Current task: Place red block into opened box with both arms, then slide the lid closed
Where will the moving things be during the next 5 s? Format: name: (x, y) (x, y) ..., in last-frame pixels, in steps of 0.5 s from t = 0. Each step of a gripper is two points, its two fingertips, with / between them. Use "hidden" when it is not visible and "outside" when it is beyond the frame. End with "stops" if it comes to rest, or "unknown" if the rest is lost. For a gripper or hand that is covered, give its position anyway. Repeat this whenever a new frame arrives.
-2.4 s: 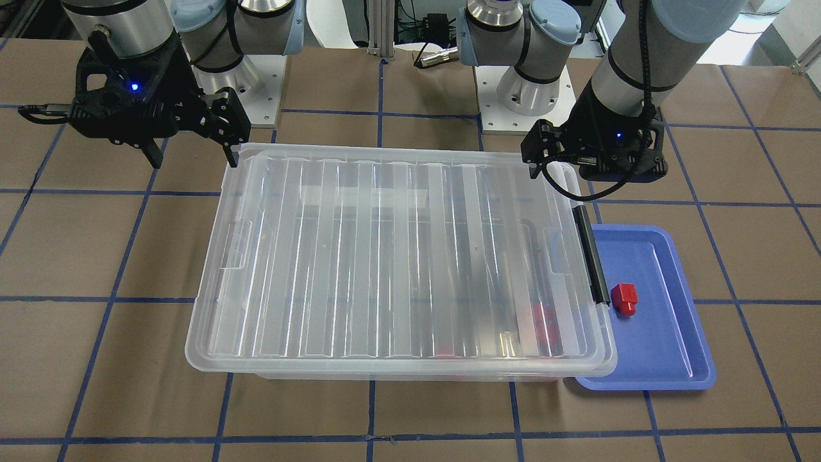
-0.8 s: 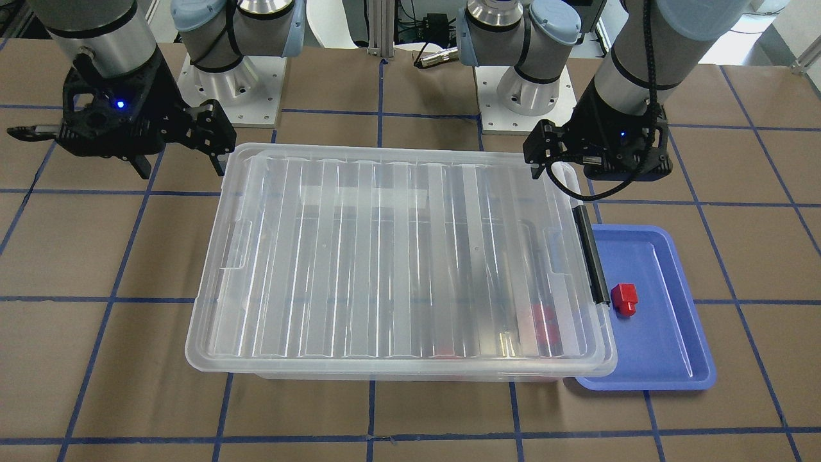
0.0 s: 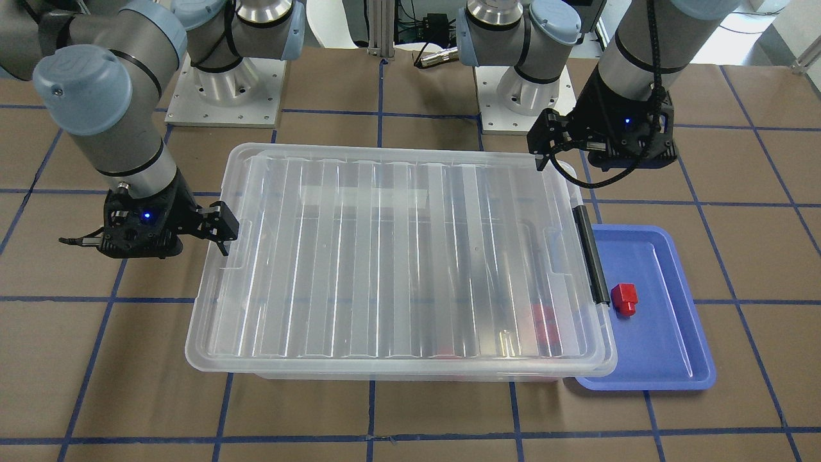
clear plastic lid: (402, 259) (380, 259) (359, 258) (330, 257) (302, 256) (281, 255) (264, 253) (259, 252) (254, 252) stops
red block: (625, 299) (625, 299) (625, 299) (625, 299) (625, 299) (625, 299) (625, 299) (625, 299) (626, 300) (639, 296) (669, 284)
robot's left gripper: (599, 168)/(540, 167) (600, 174)/(541, 173) (646, 189)/(590, 190) (697, 211)/(643, 209) (699, 250)/(649, 248) (680, 268)/(633, 265) (662, 280)/(619, 277) (652, 287)/(611, 284) (642, 290)/(608, 288) (634, 292)/(618, 291) (662, 291)/(645, 291)
robot's right gripper: (225, 250)/(167, 252) (211, 253)/(153, 256) (174, 255)/(115, 258) (140, 251)/(80, 255) (118, 248)/(57, 254) (105, 246)/(42, 253) (86, 242)/(22, 248) (76, 239)/(11, 244) (74, 239)/(9, 243) (69, 232)/(3, 236) (48, 183)/outside

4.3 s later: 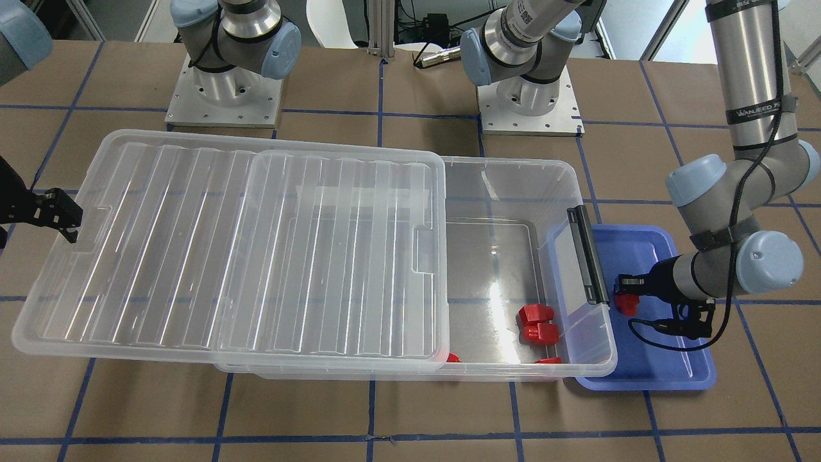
red block: (626, 300) (656, 289) (687, 278) (654, 263) (585, 256) (554, 264) (523, 273) (507, 279) (499, 283) (492, 288) (489, 290)
robot's left gripper: (632, 291)/(615, 290) (646, 293)/(630, 292) (694, 275)/(675, 274) (664, 245)/(642, 244) (573, 240)/(552, 240) (537, 254)/(518, 254) (522, 267)/(504, 267) (508, 273)/(491, 273) (500, 277)/(483, 277) (499, 280)/(482, 280) (518, 280)/(477, 279)
robot's right gripper: (72, 237)/(6, 242) (63, 210)/outside (24, 140)/outside (34, 120)/outside (128, 153)/(53, 146) (196, 183)/(124, 177) stops

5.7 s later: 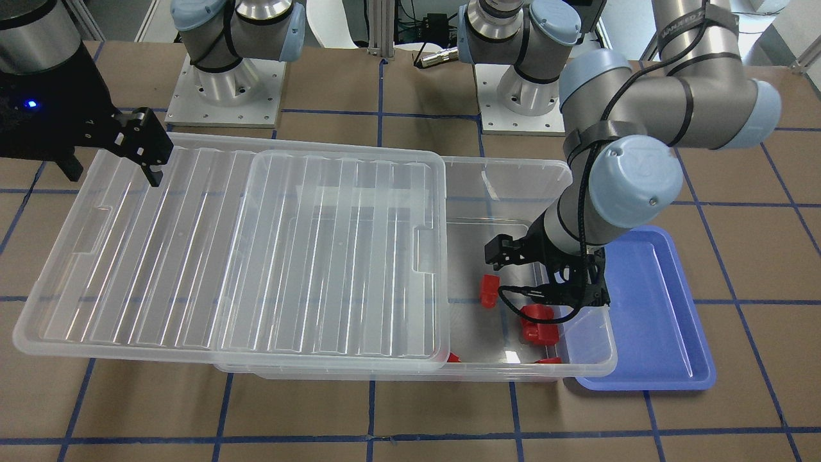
clear plastic lid: (251, 252) (251, 252) (251, 252) (253, 252) (257, 252) (269, 253) (305, 255) (341, 258) (375, 259) (392, 259) (400, 259)
robot's left gripper: (562, 258)/(507, 256) (582, 200)/(521, 198) (577, 176)/(517, 173) (568, 163)/(511, 161) (571, 156)/(514, 154) (578, 153)/(520, 151) (603, 156)/(546, 157) (606, 159)/(549, 159) (602, 159)/(545, 160) stops
robot's right gripper: (134, 178)/(58, 174) (25, 152)/outside (9, 168)/outside (49, 209)/outside (64, 211)/(5, 213) (80, 216)/(24, 219) (108, 221)/(53, 224) (153, 228)/(98, 228) (187, 232)/(132, 234) (208, 233)/(152, 238) (194, 231)/(134, 235)

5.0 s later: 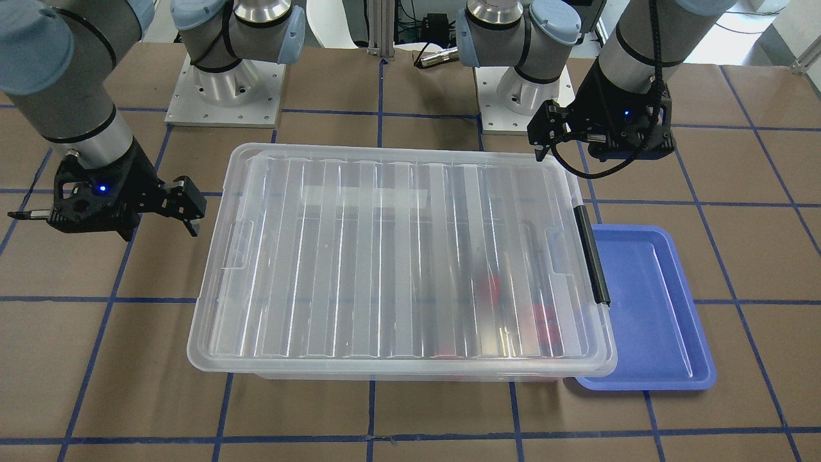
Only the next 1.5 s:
robot's right gripper: (195, 231)/(135, 235) (172, 170)/(103, 173) (209, 147)/(142, 145) (234, 160)/(168, 158)

